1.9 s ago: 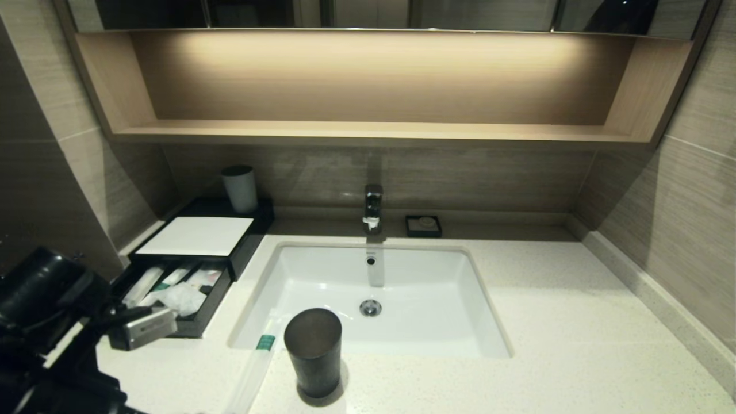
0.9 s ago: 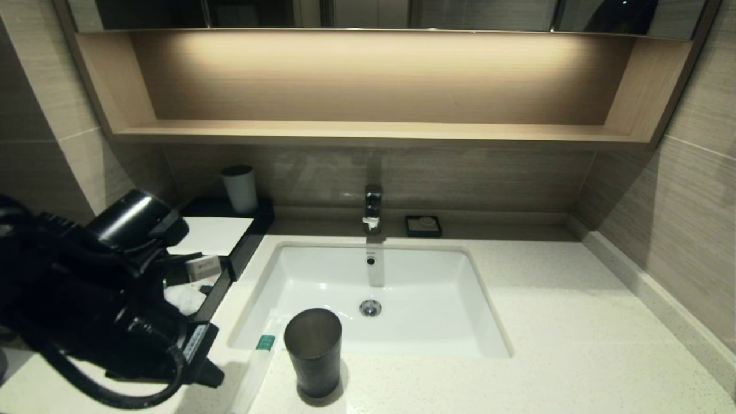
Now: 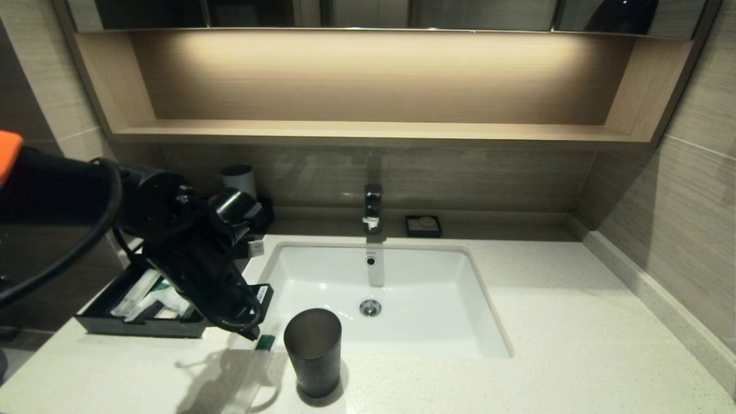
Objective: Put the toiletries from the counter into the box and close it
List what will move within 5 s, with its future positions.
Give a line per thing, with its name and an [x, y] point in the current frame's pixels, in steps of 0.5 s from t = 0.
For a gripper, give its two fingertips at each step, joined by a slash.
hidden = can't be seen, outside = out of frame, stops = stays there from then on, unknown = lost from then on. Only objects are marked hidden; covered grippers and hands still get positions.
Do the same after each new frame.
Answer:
robot's left gripper: [252, 336]/[254, 336] [257, 336]/[258, 336] [260, 335]/[261, 335] [261, 338]/[263, 338] [260, 340]/[261, 340] [249, 336]/[277, 335] [242, 334]/[288, 333] [241, 337]/[294, 335] [241, 339]/[296, 337] [243, 339]/[295, 337] [264, 339]/[274, 338]

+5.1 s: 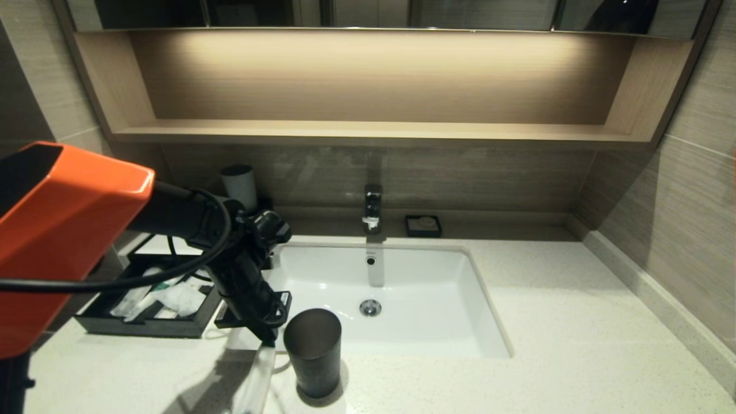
wrapped toothbrush packet with green label: [261, 370] [242, 359] [223, 348] [203, 336] [154, 316] [128, 309] [128, 312] [129, 317] [132, 323] stops
robot's left gripper: [267, 338]/[271, 338] [263, 332]/[268, 331] [248, 309]/[253, 309] [210, 287]/[215, 287] [161, 274]/[167, 273] [132, 269]/[138, 268] [130, 275]/[135, 275] [132, 279]/[137, 279] [137, 285]/[142, 285] [138, 285]/[143, 285] [130, 287]/[151, 285]

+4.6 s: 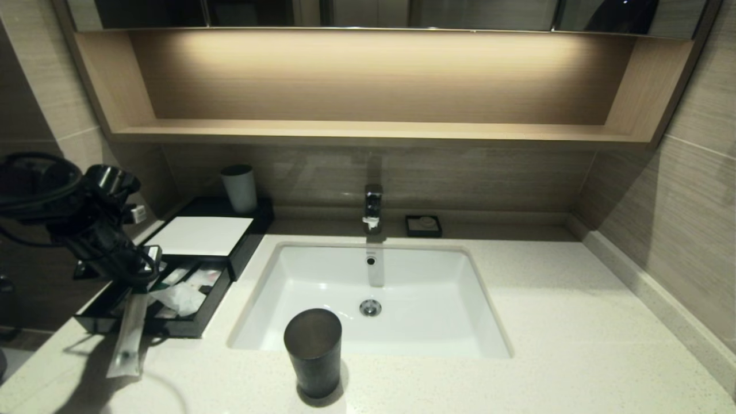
wrapped toothbrush packet with green label: [133, 324] [128, 324] [131, 324] [131, 324] [131, 324] [131, 324] [131, 324] [132, 324] [132, 323] [137, 316] [140, 310]
robot's left gripper: [138, 285]/[143, 285] [127, 287]/[155, 285] [113, 284]/[164, 280] [84, 286]/[143, 278] [94, 331]/[96, 330] [82, 383]/[84, 383] [95, 396]/[97, 396] [107, 392]/[110, 391] [109, 382]/[111, 382] [112, 373]/[114, 373] [115, 359]/[116, 359]

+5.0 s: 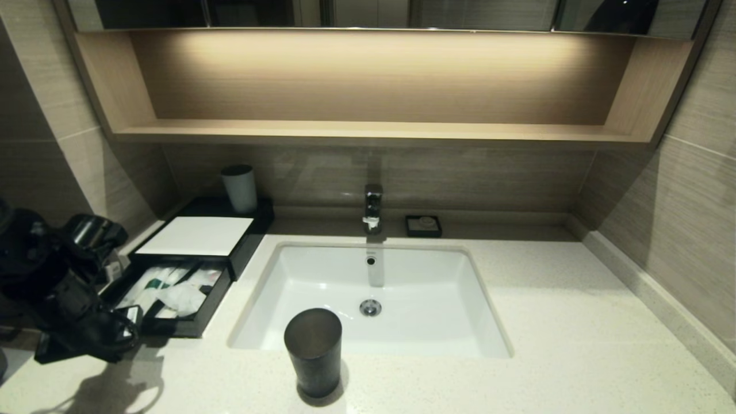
wrapped toothbrush packet with green label: [140, 310] [145, 305] [149, 299] [151, 295] [152, 292] stops
robot's left gripper: [115, 359]/[116, 359] [117, 348]/[119, 347] [122, 337]/[124, 336] [125, 330]/[127, 330] [126, 326]/[127, 326] [129, 320]/[131, 320] [132, 317]/[134, 317] [133, 304]/[135, 304] [130, 294]/[131, 294] [126, 272]/[128, 271] [104, 314]/[106, 313]

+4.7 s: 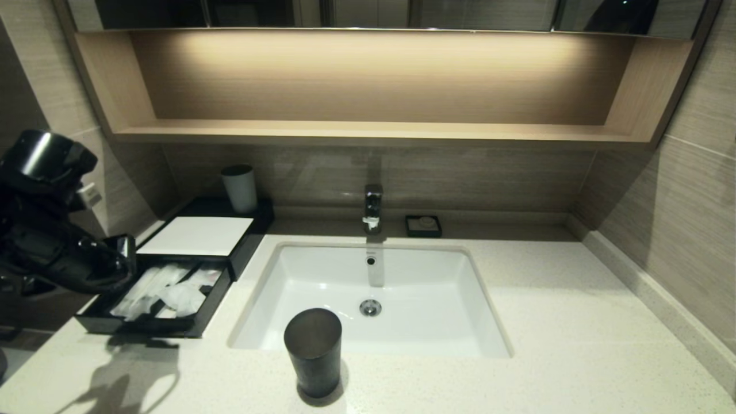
wrapped toothbrush packet with green label: [151, 289] [151, 289] [151, 289] [151, 289] [151, 289] [151, 289] [151, 289] [153, 285] [158, 280] [164, 274] [170, 266]
black box drawer: [160, 294] [160, 294] [160, 294] [160, 294] [160, 294] [160, 294] [160, 294] [163, 291] [167, 286] [173, 279] [178, 271]
robot's left gripper: [118, 283]/[120, 282] [93, 333]/[96, 333] [93, 354]/[95, 354] [114, 357]/[116, 356] [120, 354]/[122, 353] [124, 348]/[126, 348] [128, 340]/[129, 339] [132, 330]/[134, 329] [139, 324]/[141, 323] [147, 314]/[148, 314] [153, 303]/[154, 303]

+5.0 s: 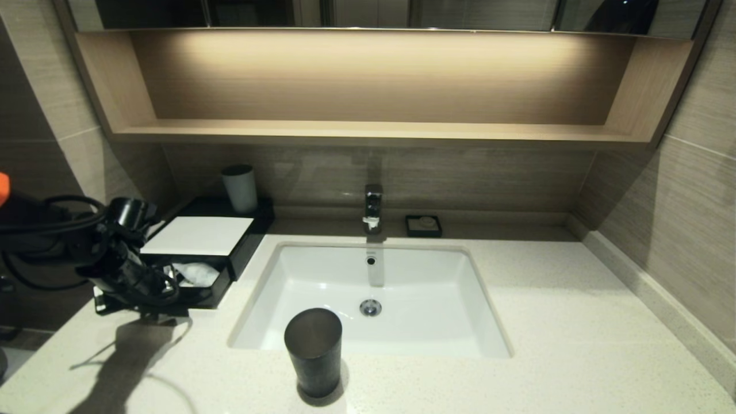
black box drawer: [178, 271] [184, 265] [189, 258] [192, 254] [195, 250] stops
robot's left gripper: [153, 303]/[154, 303] [162, 292]/[163, 292] [167, 286]/[169, 286] [171, 280]/[173, 280] [176, 276]/[177, 275] [178, 274]/[180, 274] [178, 273]/[180, 272] [171, 281]/[173, 281] [164, 266]/[166, 265] [196, 282]/[197, 282] [224, 296]/[226, 296]

